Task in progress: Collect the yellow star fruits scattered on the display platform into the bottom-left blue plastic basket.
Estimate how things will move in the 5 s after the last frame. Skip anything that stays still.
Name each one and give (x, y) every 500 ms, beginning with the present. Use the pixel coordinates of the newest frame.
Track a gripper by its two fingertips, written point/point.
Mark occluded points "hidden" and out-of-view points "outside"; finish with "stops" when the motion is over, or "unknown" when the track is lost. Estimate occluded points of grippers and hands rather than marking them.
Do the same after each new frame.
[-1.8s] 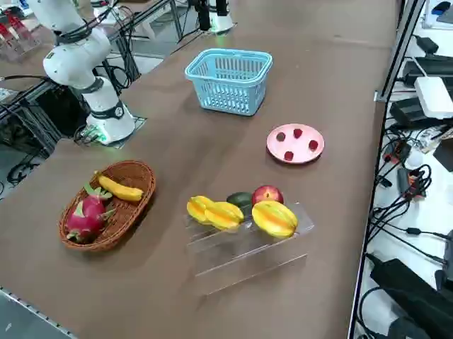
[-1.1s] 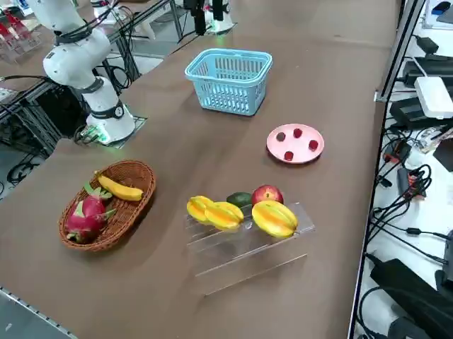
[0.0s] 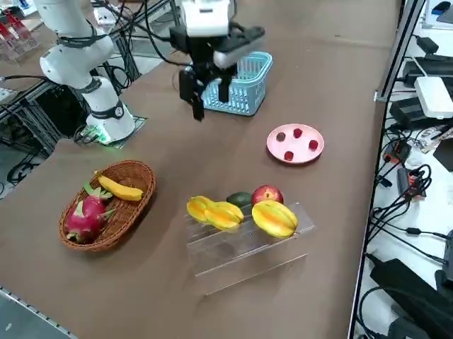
large yellow star fruit: (275, 219) (275, 219) (275, 219) (275, 219) (275, 219) (275, 219) (275, 219) (275, 220) (275, 221) (274, 220) (266, 154)
gripper: (198, 118)/(224, 102) (216, 155)/(238, 136) (236, 179)/(259, 156) (254, 191)/(276, 167) (252, 208)/(275, 184) (254, 218)/(277, 193) (258, 223)/(280, 197) (263, 220)/(279, 203) (267, 219)/(276, 208) (265, 216)/(272, 209) (253, 163)/(258, 157)

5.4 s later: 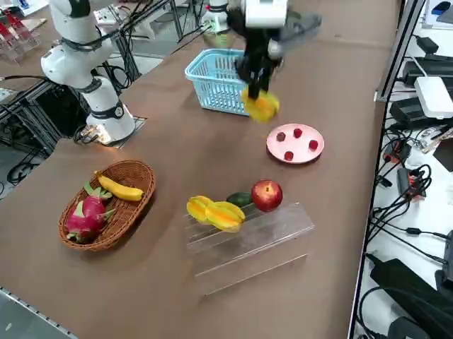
large yellow star fruit: (260, 104) (249, 92) (238, 80) (226, 69) (232, 77) (237, 85) (240, 90) stops
gripper: (255, 96)/(261, 92) (259, 42)/(265, 40) (243, 38)/(248, 36) (221, 59)/(229, 56) (217, 58)/(236, 50) (225, 56)/(246, 46) (214, 87)/(236, 74) (207, 139)/(228, 121) (213, 177)/(232, 156) (218, 195)/(236, 172) (217, 216)/(236, 192)

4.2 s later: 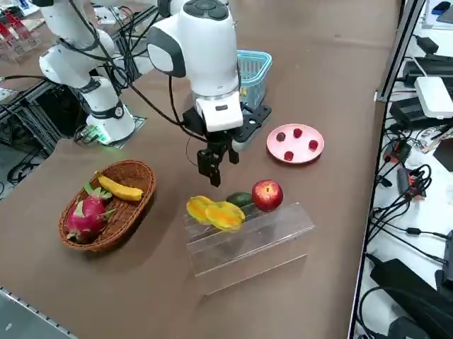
medium yellow star fruit: (224, 215) (225, 216) (225, 216) (225, 216) (226, 216) (227, 215) (222, 199) (215, 177) (224, 117) (234, 57) (236, 71)
gripper: (216, 185)/(235, 163) (215, 210)/(234, 186) (220, 218)/(239, 193) (222, 221)/(241, 197) (222, 223)/(240, 199) (228, 219)/(236, 209) (230, 214)/(234, 209) (220, 177)/(224, 172) (228, 103)/(232, 100) (237, 58)/(241, 57) (239, 45)/(243, 44)

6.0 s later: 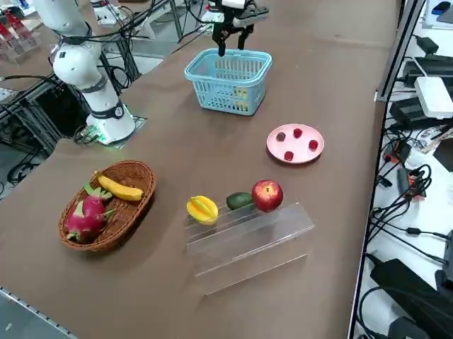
gripper: (221, 55)/(241, 49) (220, 71)/(243, 62) (200, 116)/(225, 103) (191, 163)/(217, 147) (191, 194)/(216, 175) (199, 203)/(223, 183) (188, 212)/(213, 193) (174, 219)/(199, 200) (174, 222)/(199, 204) (179, 222)/(203, 203) (186, 222)/(209, 203)

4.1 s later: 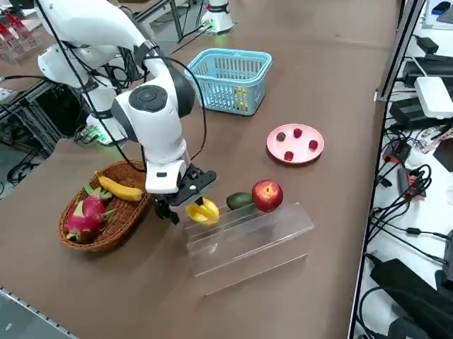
small yellow star fruit: (202, 210) (203, 211) (203, 212) (200, 206) (196, 199) (196, 180) (208, 126) (220, 73) (226, 62) (228, 95) (225, 91)
gripper: (175, 222)/(200, 203) (180, 222)/(205, 204) (186, 222)/(209, 204) (195, 216)/(205, 208) (195, 212)/(202, 206) (187, 178)/(192, 174) (201, 98)/(206, 95) (218, 49)/(223, 47) (223, 46)/(229, 44) (216, 51)/(232, 45) (225, 49)/(246, 40)

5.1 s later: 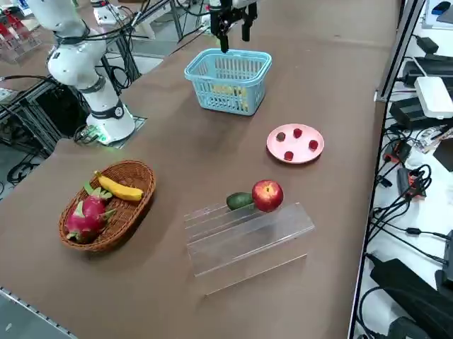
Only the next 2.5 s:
gripper: (224, 52)/(246, 41) (204, 53)/(226, 39) (204, 20)/(221, 9) (209, 26)/(225, 16) (214, 27)/(230, 13) (214, 28)/(231, 12)

